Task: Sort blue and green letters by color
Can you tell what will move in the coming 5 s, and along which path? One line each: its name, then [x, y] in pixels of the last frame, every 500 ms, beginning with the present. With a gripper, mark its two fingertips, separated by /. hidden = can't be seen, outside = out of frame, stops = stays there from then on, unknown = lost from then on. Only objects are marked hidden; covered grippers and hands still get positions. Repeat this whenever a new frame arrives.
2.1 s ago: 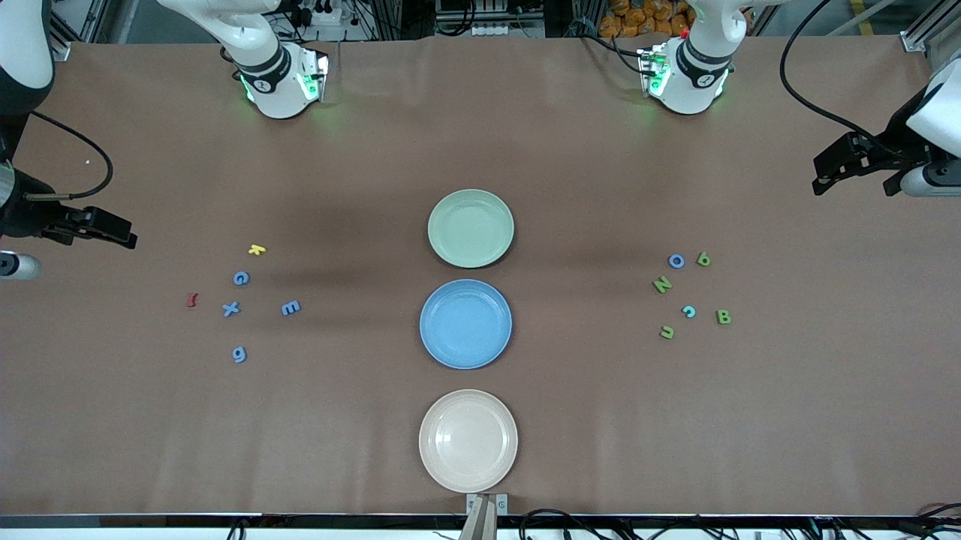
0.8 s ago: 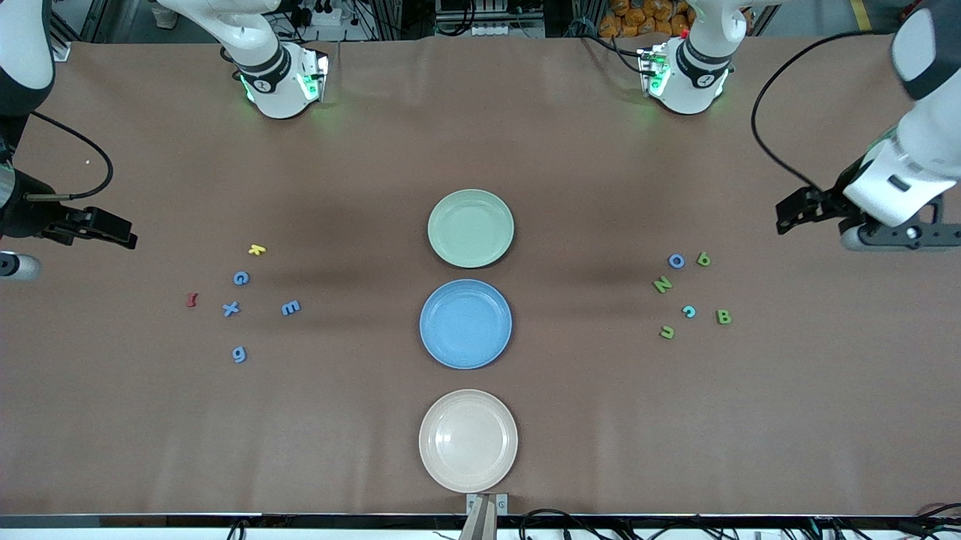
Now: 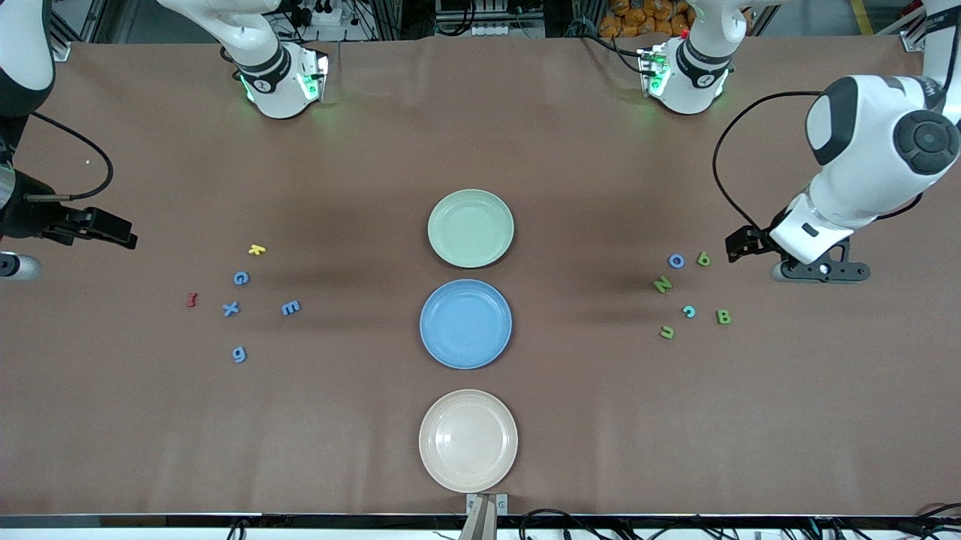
robot's left gripper: [732, 259]/[781, 261] [684, 269]/[730, 273] [656, 280]/[699, 286] [649, 281]/[690, 287] [650, 278]/[689, 291] [649, 272]/[685, 292] [640, 270]/[673, 293] stops
robot's right gripper: [76, 240]/[133, 243] [76, 240]/[133, 243] [76, 241]/[133, 244] [120, 283]/[172, 286] [145, 306]/[192, 308] [184, 323]/[226, 333] [248, 325]/[281, 348] [286, 308]/[310, 337] [274, 280]/[294, 311] [274, 281]/[290, 312] [284, 284]/[298, 313]

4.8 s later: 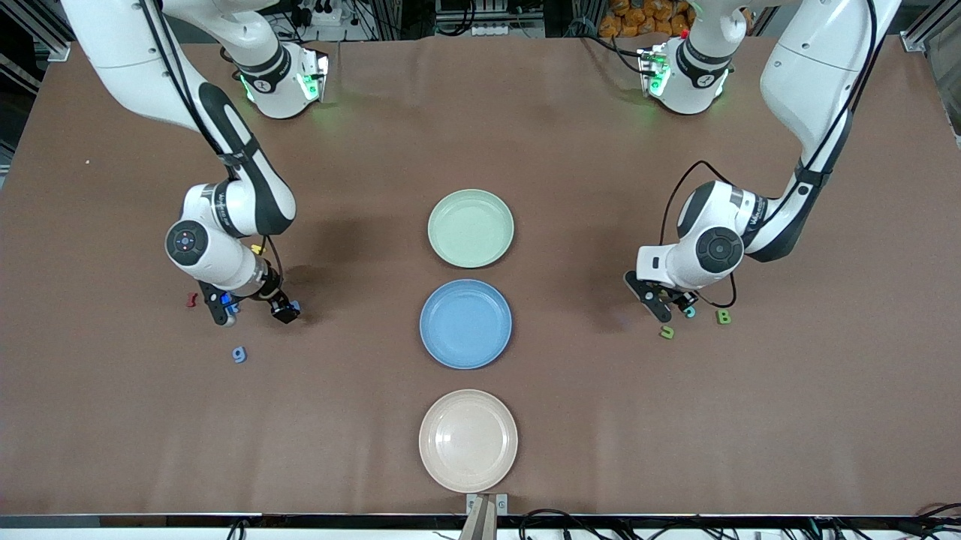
blue letter E: [290, 307] [290, 307] [290, 307] hidden [404, 295] [444, 300] [460, 321] stops
robot's left gripper: [644, 270]/[669, 299] [648, 278]/[665, 297] [650, 282]/[660, 294] [638, 289]/[648, 301] [596, 280]/[609, 289] [568, 268]/[582, 273] [545, 259]/[560, 260] [518, 249]/[532, 248] [478, 240]/[492, 238] [468, 244]/[488, 241] [483, 267]/[523, 262]
robot's right gripper: [279, 282]/[295, 313] [289, 293]/[297, 311] [291, 302]/[296, 311] [334, 300]/[343, 306] [405, 285]/[416, 289] [439, 297]/[450, 299] [441, 308]/[464, 312] [405, 303]/[444, 310] [327, 326]/[368, 323] [251, 342]/[293, 336] [220, 347]/[260, 336]

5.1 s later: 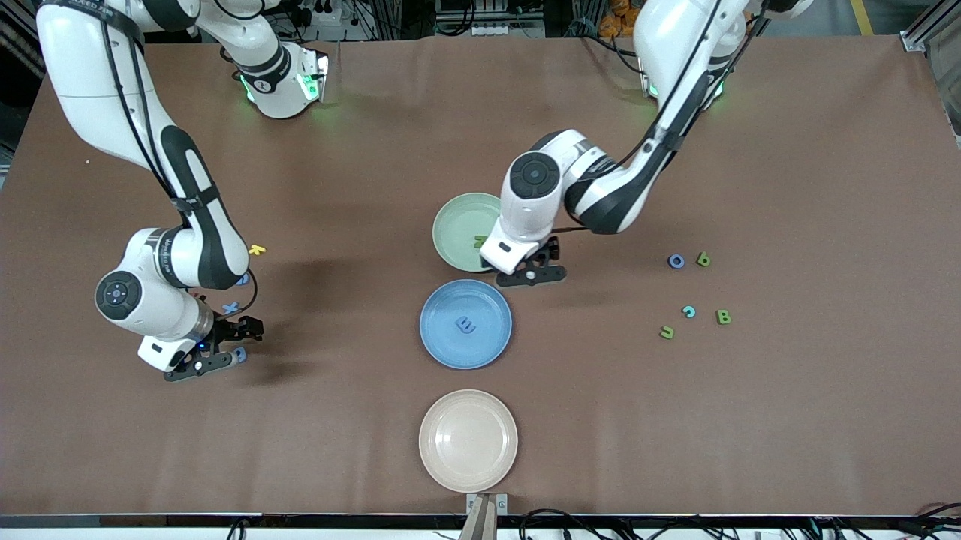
blue lowercase letter g: [239, 354] [239, 354] hidden hidden hidden hidden hidden [443, 314] stops
robot's left gripper: [497, 269]/[538, 264] [576, 283]/[622, 280] [655, 309]/[703, 314] [650, 331]/[688, 340] [651, 329]/[685, 338] [657, 328]/[685, 338] [656, 328]/[680, 336] [664, 331]/[675, 335] [648, 330]/[659, 334] [581, 305]/[592, 307] [511, 267]/[523, 267]
robot's right gripper: [219, 349]/[258, 337] [221, 354]/[259, 342] [230, 358]/[258, 349] [243, 358]/[254, 355] [300, 355]/[311, 356] [371, 343]/[381, 346] [431, 318]/[442, 320] [432, 307]/[457, 312] [382, 305]/[421, 313] [313, 316]/[353, 320] [242, 327]/[282, 323]

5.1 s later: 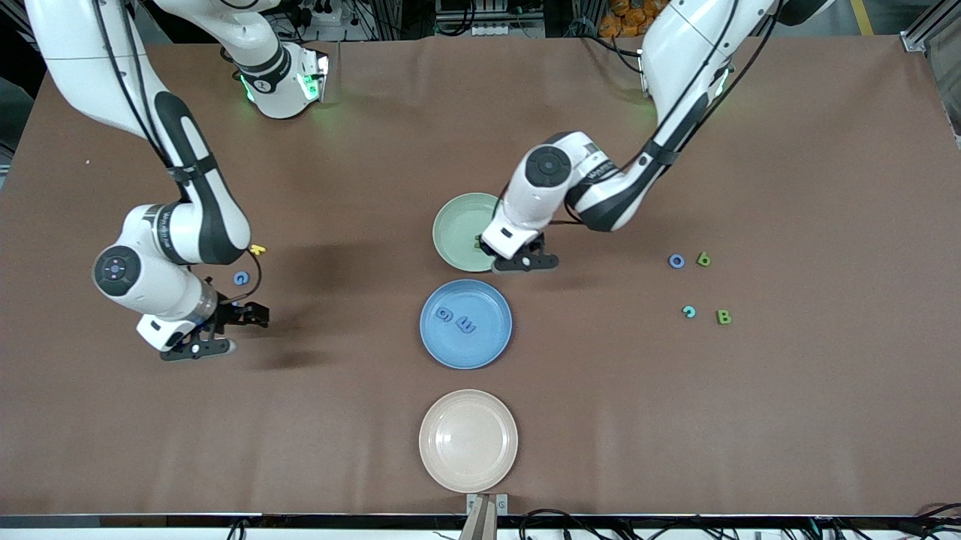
robot's left gripper: [498, 259]/[509, 259] [465, 234]/[477, 233] [458, 239]/[494, 233] [512, 267]/[552, 257] [587, 295]/[629, 281] [649, 304]/[691, 291] [663, 313]/[701, 299] [692, 317]/[731, 307] [702, 317]/[735, 313] stops
robot's right gripper: [226, 329]/[267, 323] [202, 328]/[241, 319] [205, 318]/[244, 309] [218, 318]/[237, 313] [222, 318]/[236, 315] [223, 319]/[237, 315] [223, 319]/[237, 315] [221, 321]/[235, 318] [250, 324]/[264, 325] [320, 331]/[334, 334] [393, 337]/[406, 340]

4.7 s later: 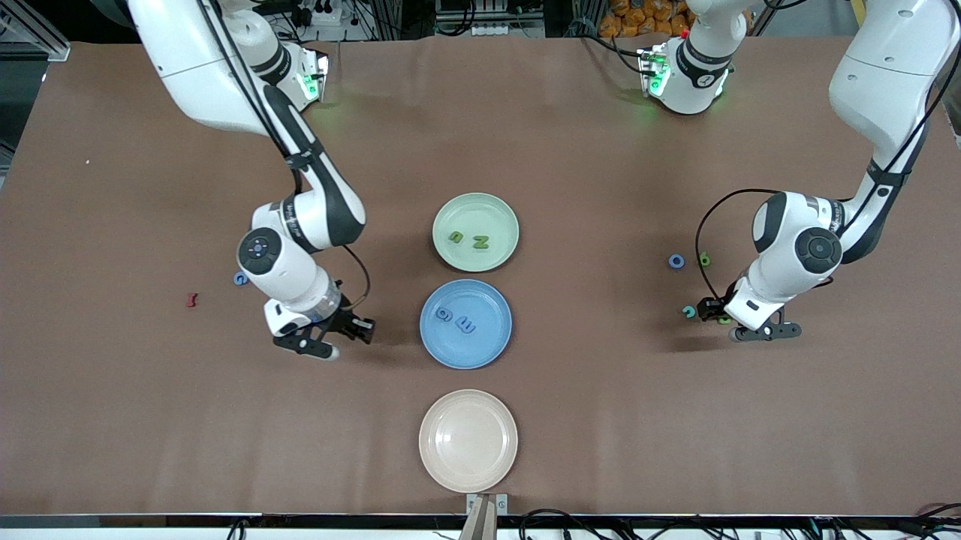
green letter B: [722, 316] [722, 316] [722, 316] [717, 323] [698, 326] hidden hidden hidden hidden hidden [497, 233]
robot's left gripper: [705, 319]/[733, 316] [712, 318]/[737, 317] [717, 319]/[728, 318] [712, 325]/[724, 324] [682, 325]/[694, 326] [614, 305]/[626, 304] [567, 284]/[578, 282] [508, 247]/[520, 245] [484, 228]/[495, 225] [489, 245]/[520, 234] [564, 280]/[605, 271]
robot's right gripper: [355, 337]/[368, 340] [415, 334]/[428, 336] [440, 318]/[459, 322] [419, 313]/[456, 321] [336, 323]/[373, 325] [253, 311]/[292, 316] [208, 293]/[247, 296] [211, 279]/[248, 282] [214, 276]/[250, 280] [229, 280]/[249, 282] [232, 285]/[246, 286]

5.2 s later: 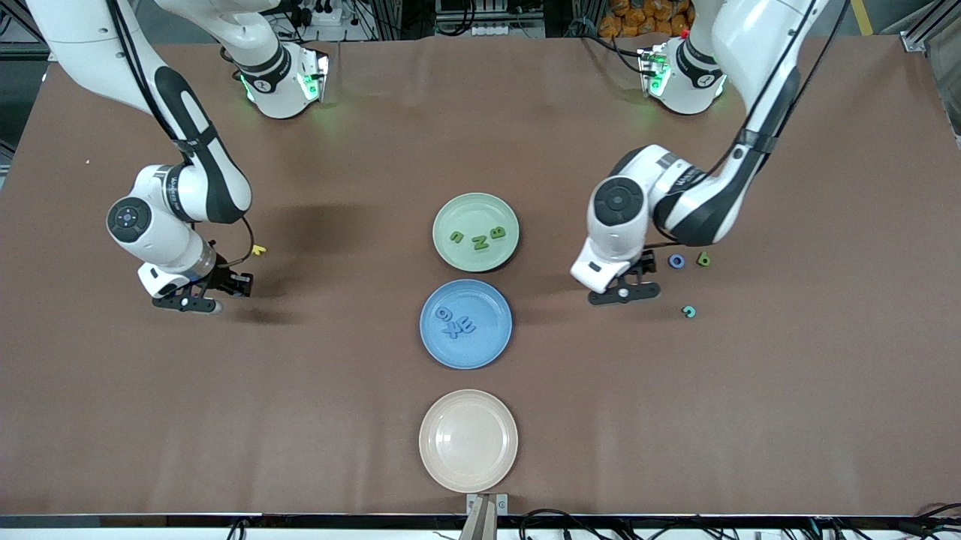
robot's left gripper: [595, 282]/[638, 276] [649, 273]/[691, 276] [672, 259]/[711, 276] [698, 256]/[732, 274] [692, 253]/[718, 268] [695, 254]/[720, 268] [695, 254]/[718, 267] [696, 255]/[714, 265] [701, 261]/[711, 267] [685, 279]/[695, 284] [611, 273]/[623, 276]
robot's right gripper: [234, 292]/[248, 293] [275, 305]/[288, 308] [330, 327]/[344, 330] [378, 337]/[392, 339] [417, 329]/[432, 330] [449, 316]/[468, 318] [420, 316]/[458, 321] [340, 338]/[380, 338] [217, 334]/[258, 332] [152, 327]/[196, 330] [99, 271]/[147, 275]

